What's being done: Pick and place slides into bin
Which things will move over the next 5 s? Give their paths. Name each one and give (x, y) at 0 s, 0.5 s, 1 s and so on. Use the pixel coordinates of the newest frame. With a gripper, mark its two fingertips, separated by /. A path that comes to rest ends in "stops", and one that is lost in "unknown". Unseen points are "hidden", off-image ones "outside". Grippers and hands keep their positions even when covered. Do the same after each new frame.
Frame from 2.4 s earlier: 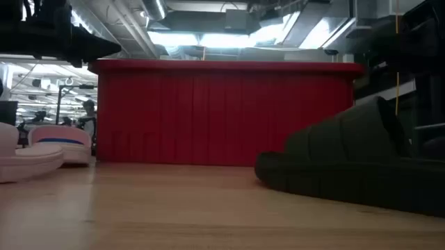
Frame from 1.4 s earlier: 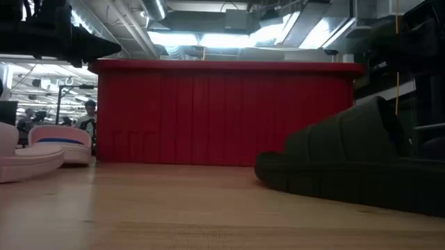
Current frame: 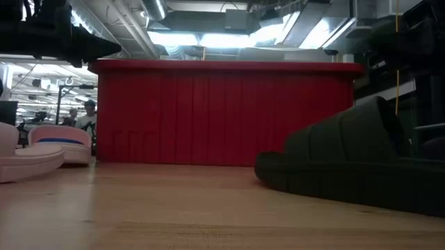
left gripper: (121, 48)/(118, 49) (120, 42)/(117, 43) (116, 16)/(113, 18) (115, 14)/(112, 16) outside outside outside outside outside outside outside
right gripper: (366, 43)/(370, 46) (361, 44)/(365, 46) (356, 41)/(361, 44) (358, 21)/(362, 24) outside outside outside outside outside outside outside

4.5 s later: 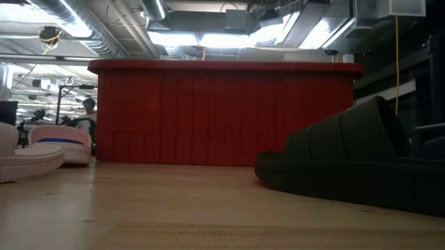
left gripper: outside outside outside outside outside outside outside (103, 27)/(71, 40) (87, 46)/(59, 52) (75, 59)/(50, 61) (80, 51)/(56, 58)

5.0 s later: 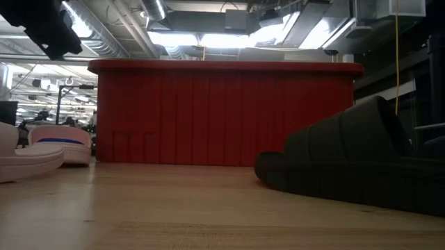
black slide sandal: (362, 164) (362, 164) (362, 164) (362, 164) (362, 164) (360, 164) (358, 164) (355, 164) (354, 165) (353, 166) (349, 131)
right gripper: outside outside outside outside (369, 43)/(377, 40) (369, 71)/(383, 74) (369, 100)/(389, 108) (366, 108)/(387, 124) (371, 117)/(389, 138) (365, 122)/(376, 131) (343, 89)/(351, 92)

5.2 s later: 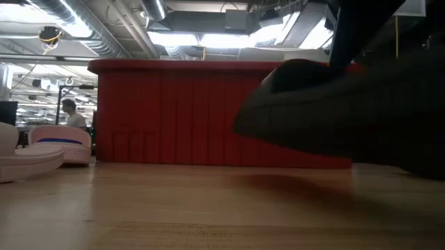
black slide sandal: (348, 112) (323, 64) (266, 23) (229, 10) (228, 10) (226, 10) (221, 10) (221, 22) (218, 79) (217, 112) (217, 112)
right gripper: (332, 72)/(341, 74) (313, 46)/(321, 47) outside outside outside outside outside outside outside outside outside

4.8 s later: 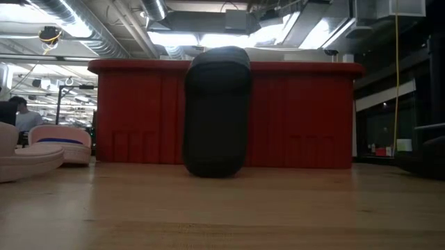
black slide sandal: (217, 112) (217, 112) (217, 112) (217, 112) (217, 112) (217, 112) (217, 112) (216, 113) (208, 105) (206, 58) (226, 0)
left gripper: outside outside (235, 31)/(174, 8) (228, 42)/(165, 25) (222, 60)/(157, 59) (221, 68)/(162, 75) (221, 71)/(169, 79) (216, 71)/(192, 77) (211, 65)/(190, 70) (209, 53)/(189, 57) outside

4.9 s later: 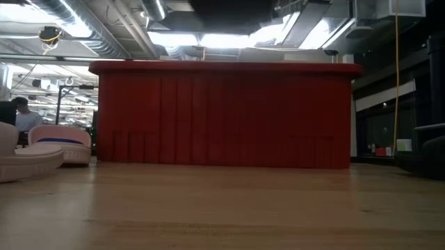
black slide sandal: (229, 0) (214, 0) (199, 1) (165, 12) (152, 20) (174, 23) (185, 31) (188, 44) (183, 59) hidden hidden
left gripper: outside outside outside outside (140, 8)/(131, 12) (160, 5)/(152, 10) (173, 12)/(164, 16) (181, 24)/(172, 29) (174, 58)/(164, 62) (163, 79)/(155, 81) (154, 93)/(145, 95)
right gripper: outside outside outside outside outside outside outside (237, 14)/(242, 16) (239, 18)/(244, 20) (240, 21)/(245, 23) (241, 24)/(246, 25)

